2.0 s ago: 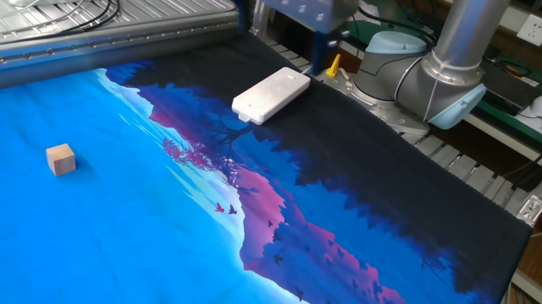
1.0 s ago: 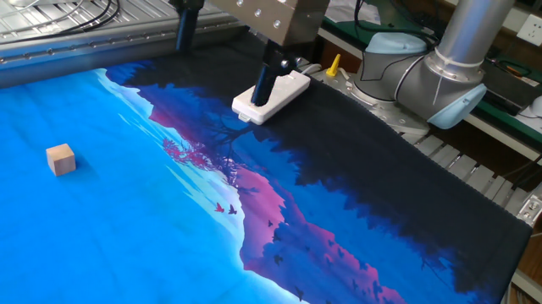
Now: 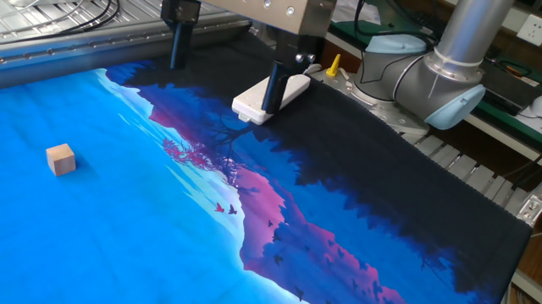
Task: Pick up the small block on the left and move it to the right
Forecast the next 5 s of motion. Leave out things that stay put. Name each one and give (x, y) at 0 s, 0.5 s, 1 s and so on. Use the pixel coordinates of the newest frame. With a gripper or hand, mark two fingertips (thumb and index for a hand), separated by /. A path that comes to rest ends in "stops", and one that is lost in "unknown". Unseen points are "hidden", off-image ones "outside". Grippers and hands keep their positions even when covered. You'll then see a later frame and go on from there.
gripper: (259, 107)/(185, 76) (236, 97)/(201, 80) (213, 82)/(208, 79) (222, 88)/(209, 81) (293, 110)/(204, 77) (271, 104)/(199, 73) (234, 88)/(210, 75) (233, 86)/(217, 77) (281, 109)/(196, 69) (245, 94)/(211, 76) (222, 81)/(217, 78)

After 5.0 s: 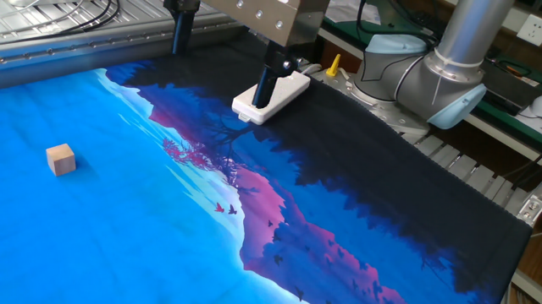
human hand: outside outside outside outside outside outside outside (36, 146)/(83, 52) (58, 145)/(105, 54) (2, 152)/(54, 106) outside
gripper: (221, 81)/(216, 78) (277, 109)/(194, 68) (266, 105)/(197, 71) (232, 93)/(189, 66) (196, 67)/(190, 64) (205, 79)/(198, 76) (188, 97)/(180, 93) (160, 102)/(152, 99) (164, 85)/(156, 82) (181, 77)/(173, 74) (230, 88)/(223, 85)

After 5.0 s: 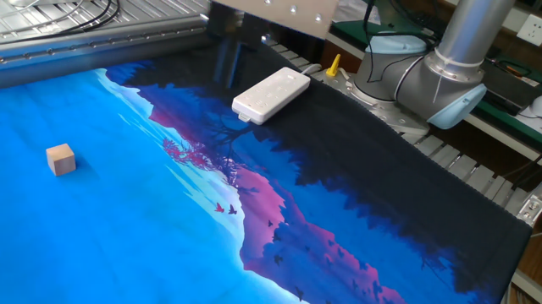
gripper: (230, 88)/(223, 85) (212, 102)/(206, 99) (197, 101)/(191, 98) (190, 106)/(185, 103) (203, 114)/(198, 111) (211, 111)/(206, 108) (193, 111)/(189, 107) (208, 106)/(205, 102) (198, 100)/(194, 97) (180, 72)/(175, 69) (123, 41)/(118, 38)

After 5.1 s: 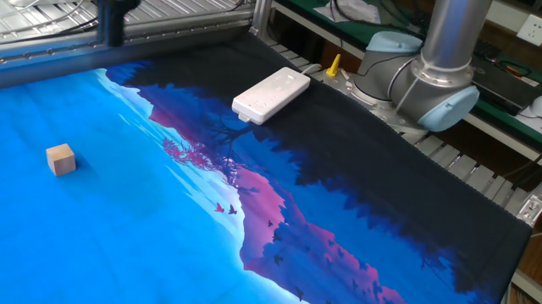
gripper: (115, 46)/(110, 44) (87, 70)/(82, 67) (93, 76)/(88, 74) (121, 74)/(117, 72) (113, 80)/(109, 78) (80, 86)/(75, 84) (66, 110)/(53, 103) (54, 110)/(41, 102) (47, 116)/(27, 97) (49, 130)/(31, 112) (45, 144)/(27, 125)

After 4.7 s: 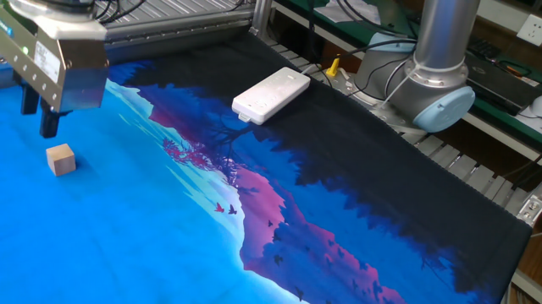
gripper: (48, 136)/(30, 117) (44, 147)/(25, 128) (40, 153)/(21, 134) (38, 151)/(28, 142) (44, 158)/(24, 140) (43, 161)/(22, 144) (45, 163)/(24, 147) (29, 160)/(18, 152) (15, 161)/(4, 152) stops

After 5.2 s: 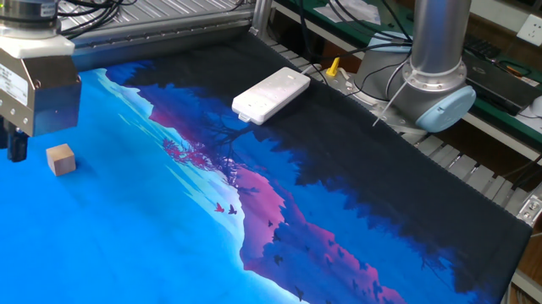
gripper: (16, 159)/(5, 150) (19, 156)/(9, 147) (34, 160)/(32, 157) (50, 161)/(47, 159) (56, 146)/(53, 144) (64, 138)/(61, 135) (65, 135)/(62, 133) (57, 133)/(50, 127) (56, 136)/(46, 128) (55, 141)/(45, 133) (55, 144)/(44, 136)

